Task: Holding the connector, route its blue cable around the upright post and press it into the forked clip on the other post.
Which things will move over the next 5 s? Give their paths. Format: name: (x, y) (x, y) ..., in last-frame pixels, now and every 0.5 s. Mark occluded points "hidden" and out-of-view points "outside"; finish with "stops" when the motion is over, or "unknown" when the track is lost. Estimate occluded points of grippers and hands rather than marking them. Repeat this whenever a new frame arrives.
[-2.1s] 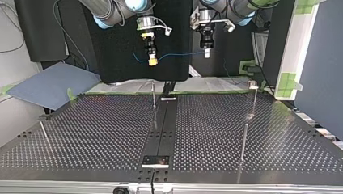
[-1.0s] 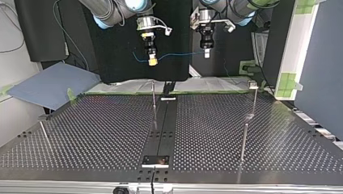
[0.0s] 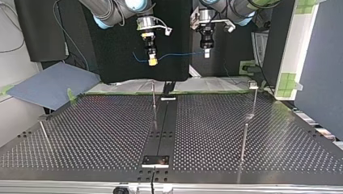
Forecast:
blue cable with connector: (183, 55) (183, 55) (183, 55) (183, 55) (183, 55) (183, 54) (183, 54) (183, 54) (183, 55) (185, 62) (189, 69)
robot's left gripper: (206, 56) (206, 56) (206, 56) (206, 56) (206, 56) (206, 54) (206, 54) (206, 54) (206, 54) (206, 66) (221, 73)
robot's right gripper: (153, 62) (153, 62) (153, 62) (153, 62) (153, 62) (153, 62) (153, 62) (156, 62) (153, 61) (155, 66) (155, 71)

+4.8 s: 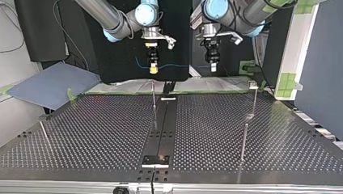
blue cable with connector: (186, 66) (192, 74) (197, 85) (203, 94) (211, 104) (218, 117) (225, 131) (221, 135) (218, 134) (215, 130) (212, 124)
robot's left gripper: (214, 70) (225, 76) (235, 85) (249, 95) (263, 109) (280, 127) (287, 142) (274, 145) (265, 143) (254, 138) (248, 136)
robot's right gripper: (154, 69) (156, 78) (158, 92) (155, 105) (155, 109) (162, 118) (163, 129) (168, 128) (169, 127) (171, 120) (174, 109)

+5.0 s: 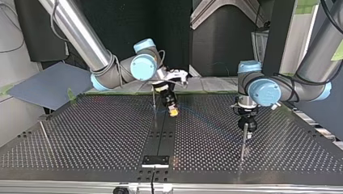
blue cable with connector: (212, 124) (211, 119) (208, 113) (204, 106) (201, 103) (198, 99) (197, 95) (199, 89) (200, 83) (198, 81) (196, 80)
robot's right gripper: (174, 109) (174, 102) (173, 93) (171, 85) (167, 78) (161, 72) (152, 62) (148, 56) (146, 60) (139, 64) (130, 65)

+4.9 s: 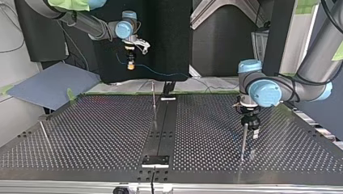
robot's left gripper: (252, 133) (253, 132) (254, 130) (255, 125) (260, 111) (270, 119) (287, 131) (272, 129) (262, 128) (272, 124) (276, 121)
robot's right gripper: (132, 65) (126, 69) (119, 69) (121, 70) (126, 70) stops

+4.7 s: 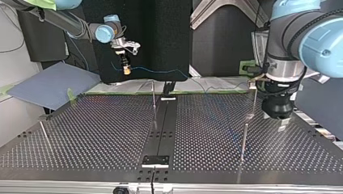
robot's left gripper: (276, 123) (275, 121) (263, 120) (231, 107) (210, 104) (196, 98) (204, 104) (215, 105) (222, 110) (227, 114) (228, 118)

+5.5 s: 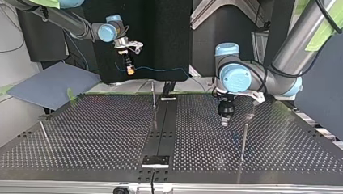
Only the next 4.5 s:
robot's left gripper: (227, 120) (229, 121) (234, 120) (232, 118) (232, 120) (238, 124) (232, 120) (234, 114) (224, 105) (223, 99)

